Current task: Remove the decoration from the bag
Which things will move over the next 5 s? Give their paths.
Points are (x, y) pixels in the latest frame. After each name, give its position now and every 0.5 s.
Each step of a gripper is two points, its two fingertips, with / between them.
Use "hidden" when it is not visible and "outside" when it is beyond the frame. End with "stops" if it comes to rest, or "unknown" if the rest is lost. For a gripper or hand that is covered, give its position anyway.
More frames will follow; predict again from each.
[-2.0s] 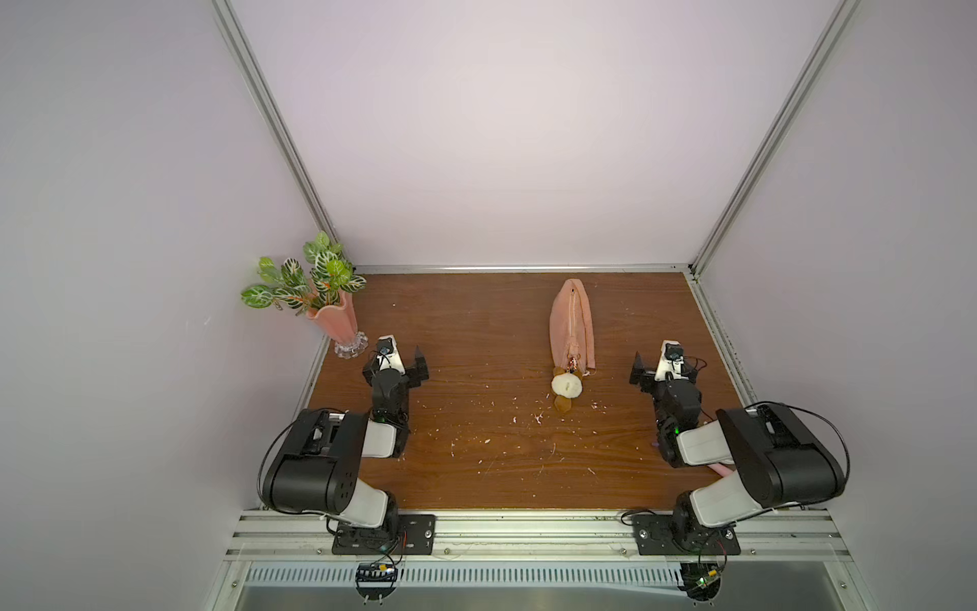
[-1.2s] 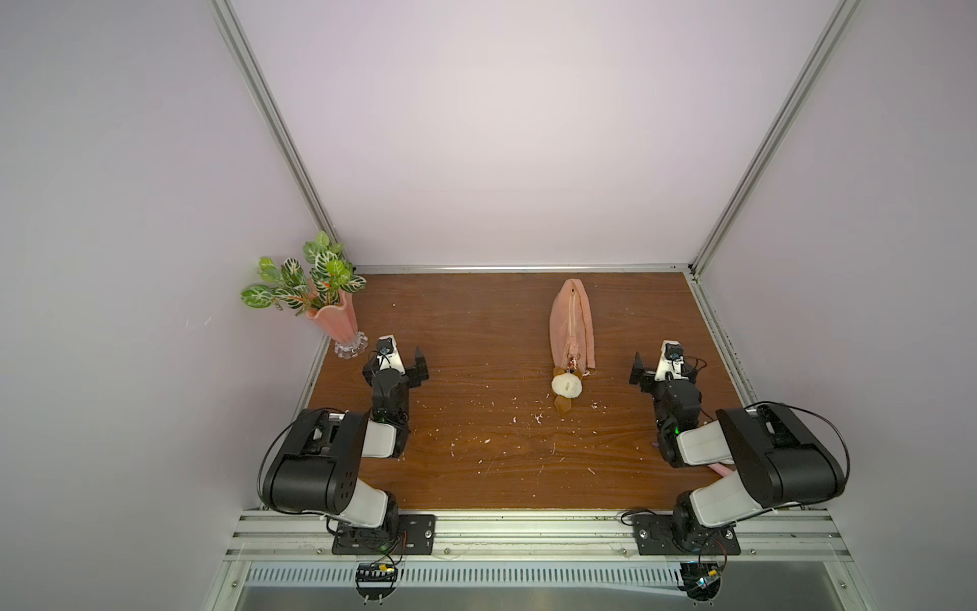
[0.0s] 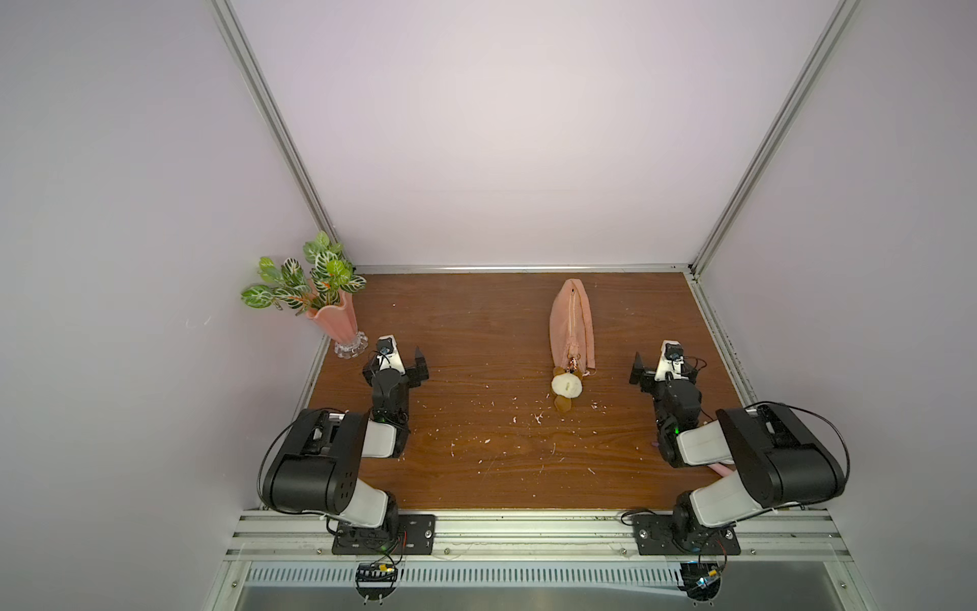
pink fabric bag: (572, 325) (572, 325) (572, 325) (572, 325) (571, 325) (568, 327) (522, 344) (508, 374) stops
white and brown plush charm: (566, 388) (566, 388) (566, 388) (566, 388) (566, 388) (566, 388) (565, 403) (566, 412) stops
left gripper: (371, 351)/(418, 348) (374, 330)/(424, 327) (422, 313)/(465, 313) (438, 312)/(478, 316) (443, 310)/(482, 315) (441, 310)/(481, 315) (444, 302)/(482, 305) (446, 303)/(483, 308) (454, 311)/(489, 317) (462, 319)/(490, 327) (472, 323)/(491, 332)
right gripper: (637, 353)/(685, 356) (646, 327)/(691, 333) (606, 284)/(637, 288) (556, 300)/(582, 295) (557, 309)/(580, 304) (557, 316)/(574, 310) (521, 331)/(533, 325) (499, 366)/(513, 358) (516, 358)/(540, 350) (533, 381)/(559, 374) (530, 393)/(554, 383)

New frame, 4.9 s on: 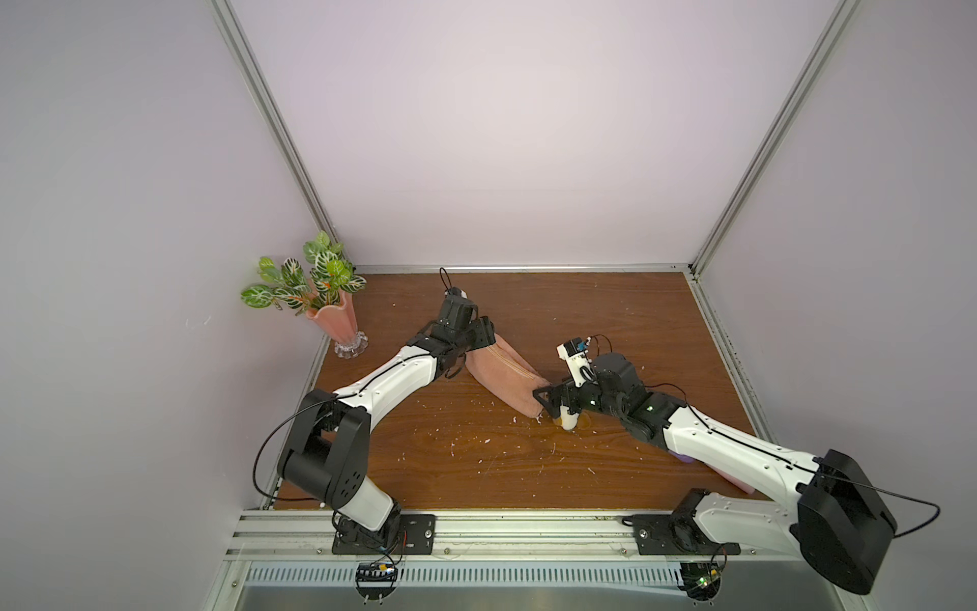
left gripper: (472, 321)/(493, 330) (472, 334)/(483, 338) (457, 341)/(468, 344) (456, 325)/(480, 328) (482, 330)/(506, 335) (521, 363)/(546, 368) (538, 375)/(560, 382) (538, 377)/(559, 386) (536, 379)/(551, 390) stops
right gripper: (533, 393)/(557, 383) (518, 391)/(542, 381) (505, 369)/(530, 361) (528, 343)/(553, 344) (555, 342)/(581, 344) (561, 356)/(586, 356) (556, 369)/(578, 366) (551, 375)/(570, 371) stops

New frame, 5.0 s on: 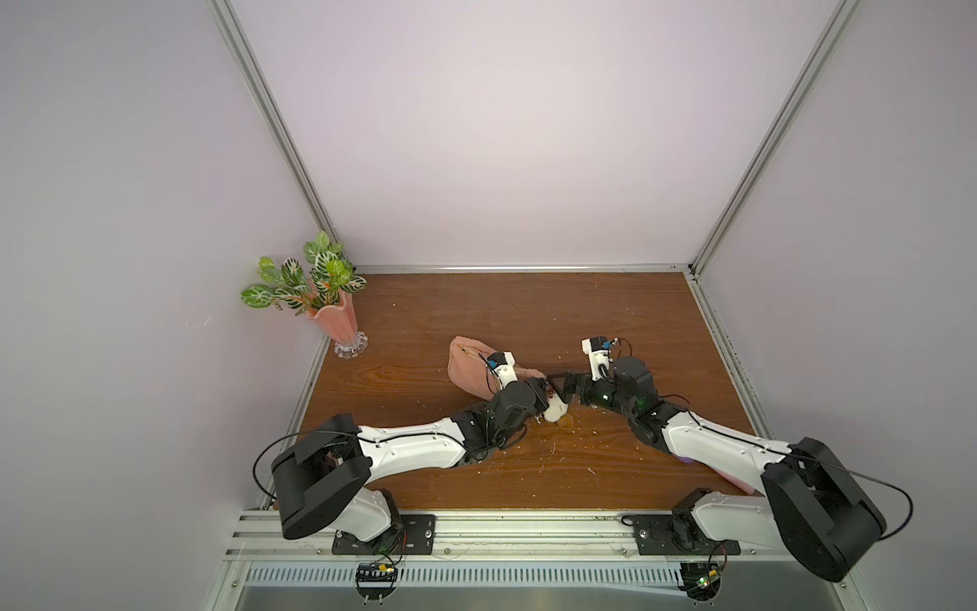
left gripper: (537, 380)/(545, 386) (535, 382)/(541, 385) (536, 376)/(540, 379) (536, 371)/(540, 375) (537, 366)/(541, 369) stops
right gripper: (548, 377)/(569, 374) (554, 366)/(579, 364) (554, 366)/(580, 365) (560, 371)/(586, 368) (555, 391)/(581, 384) (545, 398)/(570, 391) (542, 393)/(562, 387) (546, 400)/(566, 395) (538, 409)/(556, 403) (543, 406)/(563, 399) (543, 402)/(567, 395)

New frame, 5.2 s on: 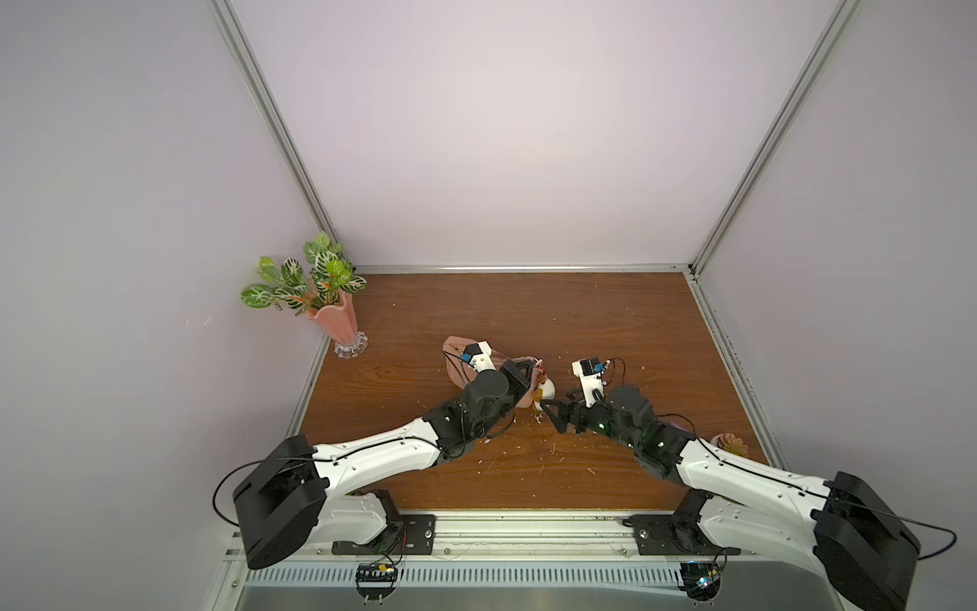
right gripper: (539, 402)/(563, 394) (532, 400)/(554, 394) (540, 402)/(555, 395) (537, 411)/(555, 402) (550, 391)/(568, 382) (559, 391)/(582, 381) (558, 390)/(583, 379) (557, 387)/(583, 375) (551, 384)/(576, 373) (542, 379)/(566, 370) (537, 372)/(559, 365)

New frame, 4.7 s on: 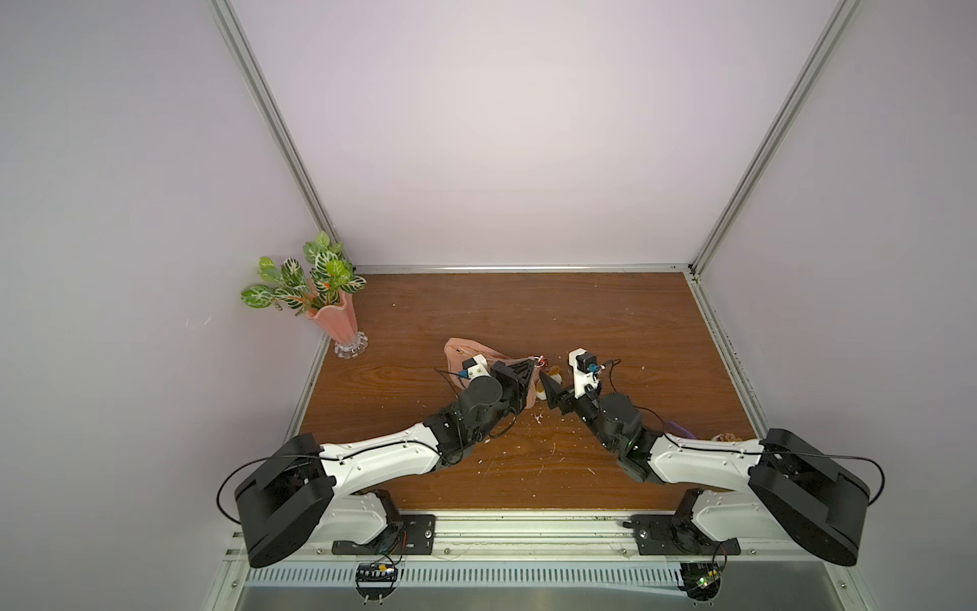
right gripper: (540, 374)/(563, 367) (536, 371)/(557, 364) (534, 370)/(554, 364) (532, 371)/(551, 364) (533, 375)/(548, 367) stops

